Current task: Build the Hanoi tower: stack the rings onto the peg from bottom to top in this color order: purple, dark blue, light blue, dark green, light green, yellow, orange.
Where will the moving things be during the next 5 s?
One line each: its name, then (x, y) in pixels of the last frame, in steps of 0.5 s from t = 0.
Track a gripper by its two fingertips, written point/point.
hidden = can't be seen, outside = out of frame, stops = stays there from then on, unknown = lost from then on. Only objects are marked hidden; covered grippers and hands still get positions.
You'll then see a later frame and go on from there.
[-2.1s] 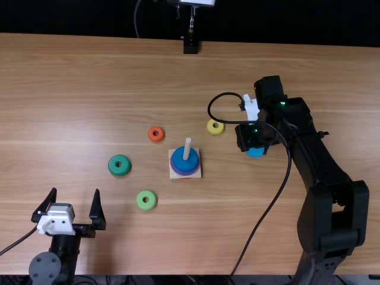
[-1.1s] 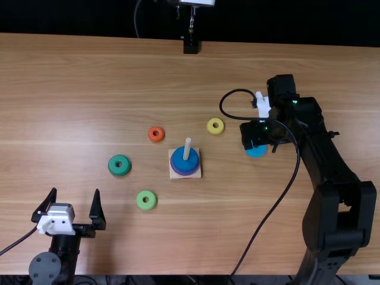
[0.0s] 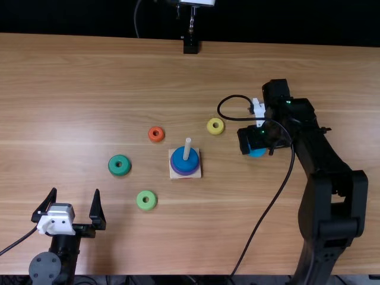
light blue ring: (255, 147) (255, 147) (256, 147) (257, 147) (255, 151) (244, 141) (237, 135) hidden hidden hidden hidden
robot's right gripper: (241, 146)/(271, 140) (241, 147)/(272, 141) (241, 149)/(269, 143) (245, 148)/(265, 144) (243, 153)/(263, 148) (235, 149)/(257, 141) (214, 130)/(237, 118) (193, 132)/(215, 117) (183, 146)/(204, 130) stops

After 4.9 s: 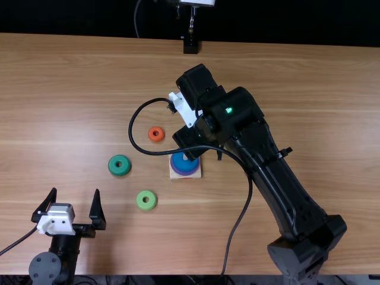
light blue ring: hidden (189, 134) (180, 138) (181, 138) (183, 136) (187, 134) (188, 135) (188, 136) (189, 139) (189, 142) (189, 148)
robot's right gripper: (181, 146)/(202, 130) (179, 143)/(200, 126) (172, 149)/(192, 131) (171, 148)/(192, 131) (172, 148)/(192, 131) (178, 144)/(199, 127) (178, 144)/(199, 127) (178, 146)/(199, 129) (178, 145)/(200, 127) (182, 144)/(210, 121) (180, 145)/(211, 120)

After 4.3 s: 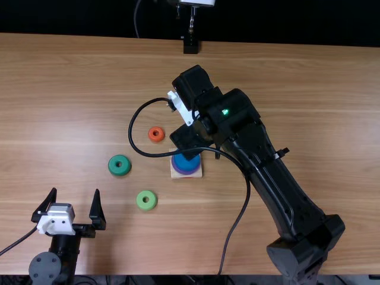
light blue ring: (189, 140) (189, 146) (188, 152) (188, 156) stops
robot's right gripper: (182, 143)/(209, 122) (181, 144)/(211, 120) (175, 148)/(206, 122) (158, 122)/(191, 97) (256, 44)/(313, 30) (293, 148)/(346, 144) (287, 186)/(332, 187) (276, 193)/(317, 192) stops

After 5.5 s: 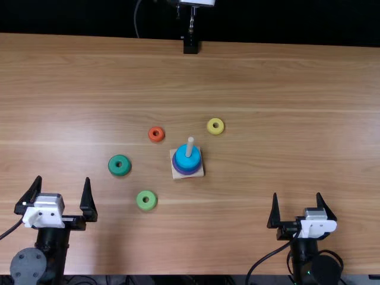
dark green ring: (119, 165) (119, 165) (119, 165) (119, 165) (119, 165) hidden hidden hidden hidden (116, 172) hidden
robot's left gripper: (43, 176)/(88, 178) (42, 148)/(89, 151) (72, 131)/(113, 140) (87, 142)/(123, 150) (98, 147)/(132, 156) (98, 152)/(130, 165) (100, 154)/(131, 168) (100, 158)/(131, 171) (112, 162)/(131, 171) (108, 155)/(128, 165) (124, 134)/(146, 146)

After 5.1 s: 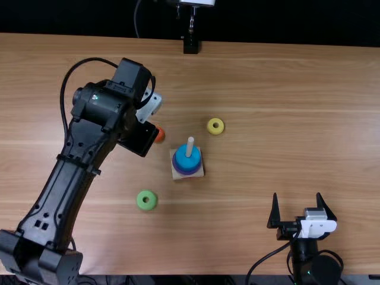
robot's left gripper: (125, 132)/(148, 143) (158, 129)/(181, 142) (174, 128)/(196, 141) (178, 131)/(200, 145) (182, 134)/(202, 148) (180, 131)/(206, 148) (155, 103)/(191, 121) (119, 143)/(157, 158) (121, 169)/(155, 184) (125, 186)/(156, 202) (128, 195)/(158, 212)

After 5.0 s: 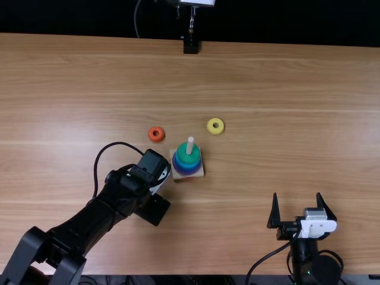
light green ring: hidden hidden (142, 199) (148, 175) (162, 146) (176, 137) (187, 136) (189, 138) (189, 140) (189, 151) (189, 151)
robot's left gripper: (128, 195)/(158, 212) (134, 192)/(158, 207) (137, 194)/(154, 204) (141, 165)/(161, 177) (157, 134)/(178, 146) (171, 126)/(192, 138) (182, 127)/(202, 139) (184, 129)/(204, 141) (183, 129)/(206, 143) (174, 114)/(206, 130) (106, 92)/(150, 103)

